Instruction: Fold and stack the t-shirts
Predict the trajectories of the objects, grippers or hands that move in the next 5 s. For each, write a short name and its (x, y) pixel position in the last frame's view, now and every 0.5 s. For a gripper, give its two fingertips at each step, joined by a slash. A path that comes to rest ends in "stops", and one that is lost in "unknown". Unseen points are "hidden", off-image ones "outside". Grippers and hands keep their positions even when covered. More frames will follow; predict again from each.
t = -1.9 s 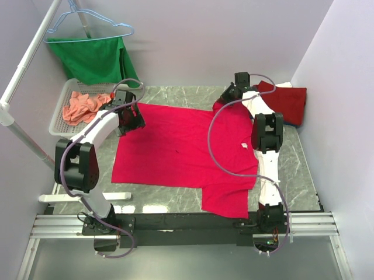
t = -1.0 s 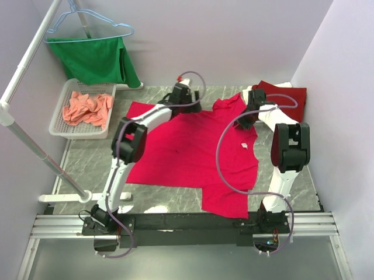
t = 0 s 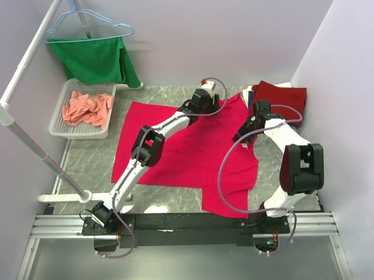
robot's left gripper: (210, 106)/(220, 108) (211, 107)/(220, 109) (211, 110)/(216, 110) (213, 109)/(213, 109) (202, 108)/(202, 108) (191, 105)/(201, 104) (169, 96)/(182, 94) (139, 141)/(151, 137) (131, 154)/(144, 150) (129, 158)/(142, 154) (127, 149)/(141, 145)
robot's right gripper: (233, 140)/(233, 140) (234, 139)/(234, 139) (233, 134)/(233, 134) (234, 133)/(234, 133) (233, 136)/(233, 136) (235, 142)/(235, 142) (236, 145)/(237, 146) (240, 147)/(241, 147) (242, 150)/(243, 150) (246, 163)/(247, 163) (248, 153)/(249, 153)

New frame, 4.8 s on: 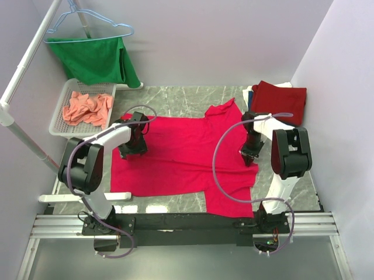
bright red t-shirt: (189, 159) (189, 159) (189, 159) (189, 159) (189, 159) (189, 158) (189, 158) (189, 158) (189, 158) (190, 155) (190, 150)
robot's left gripper: (127, 158)/(140, 155) (131, 134)/(145, 130) (139, 135)/(152, 131) (139, 136)/(152, 132) (138, 137)/(152, 134) (137, 138)/(151, 134) (136, 137)/(150, 134) (136, 138)/(149, 135) (137, 138)/(150, 134) (139, 128)/(152, 123) (135, 117)/(147, 112)
robot's right gripper: (248, 165)/(248, 165) (241, 119)/(244, 121) (225, 118)/(228, 119) (222, 115)/(224, 115) (218, 113)/(220, 114) (211, 103)/(213, 104) (220, 104)/(227, 108) (225, 136)/(236, 139) (223, 141)/(234, 144) (222, 133)/(233, 136) (225, 125)/(235, 128)

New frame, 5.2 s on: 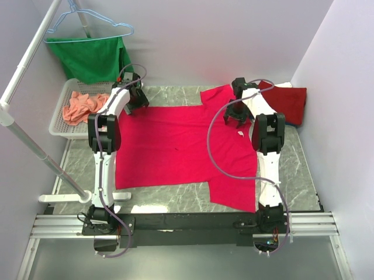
robot's left gripper: (134, 114)/(146, 108) (130, 108)/(143, 102) (119, 152)/(130, 146) (114, 174)/(120, 169) (112, 183)/(116, 177) (116, 191)/(120, 185) (120, 186)/(121, 185) (117, 178)/(117, 178) (114, 169)/(114, 169) stops
robot's right gripper: (227, 124)/(237, 128) (234, 115)/(245, 120) (228, 145)/(239, 147) (232, 155)/(243, 158) (232, 157)/(243, 160) (232, 158)/(242, 161) (233, 158)/(243, 161) (237, 161)/(249, 164) (241, 186)/(251, 191) (241, 196)/(248, 201) (243, 198)/(243, 198)

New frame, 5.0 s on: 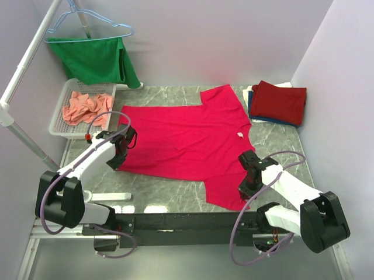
bright red t-shirt: (191, 144) (191, 143) (191, 143) (191, 142) (190, 136) (189, 132) stops
robot's left gripper: (115, 166)/(115, 166) (115, 166)/(115, 166) (120, 170)/(120, 170) (118, 168)/(118, 168) (115, 157)/(115, 157) (121, 143)/(121, 143) (122, 147)/(122, 147) (116, 138)/(125, 131) (125, 145)/(134, 139) (127, 147)/(137, 141) (127, 147)/(138, 141)
robot's right gripper: (243, 198)/(243, 198) (245, 189)/(245, 189) (251, 179)/(251, 179) (250, 179)/(250, 179) (251, 160)/(251, 160) (249, 144)/(249, 144) (244, 134)/(244, 134) (240, 124)/(247, 129) (245, 144)/(250, 148) (244, 145)/(249, 149) (244, 141)/(248, 144)

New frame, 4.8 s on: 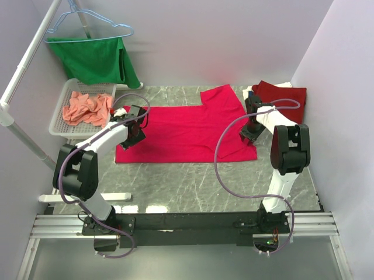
robot's right gripper: (244, 141)/(248, 144) (244, 143)/(248, 146) (246, 145)/(247, 146) (246, 143)/(246, 143) (241, 125)/(241, 125) (231, 121)/(234, 123) (225, 138)/(228, 140) (225, 144)/(228, 146) (225, 145)/(225, 145) (221, 133)/(221, 133) (209, 122)/(213, 124)

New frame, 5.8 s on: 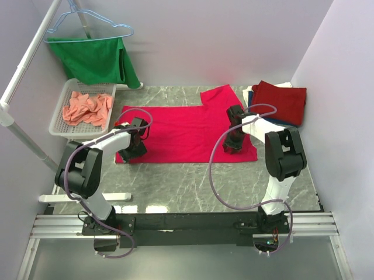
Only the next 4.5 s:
bright red t-shirt: (189, 131) (189, 136) (189, 142) (190, 150) (191, 155) stops
robot's left gripper: (128, 162)/(140, 156) (129, 165)/(140, 158) (128, 180)/(140, 172) (125, 190)/(138, 182) (123, 177)/(136, 170) (127, 142)/(136, 137) (121, 124)/(129, 120) (124, 127)/(131, 123) (128, 126)/(129, 125) (126, 128)/(126, 128)
robot's right gripper: (226, 151)/(231, 153) (227, 155)/(232, 156) (229, 161)/(234, 163) (231, 173)/(235, 175) (235, 180)/(239, 182) (232, 159)/(236, 161) (230, 159)/(234, 160) (229, 157)/(233, 159) (229, 155)/(231, 156) (227, 147)/(230, 148)

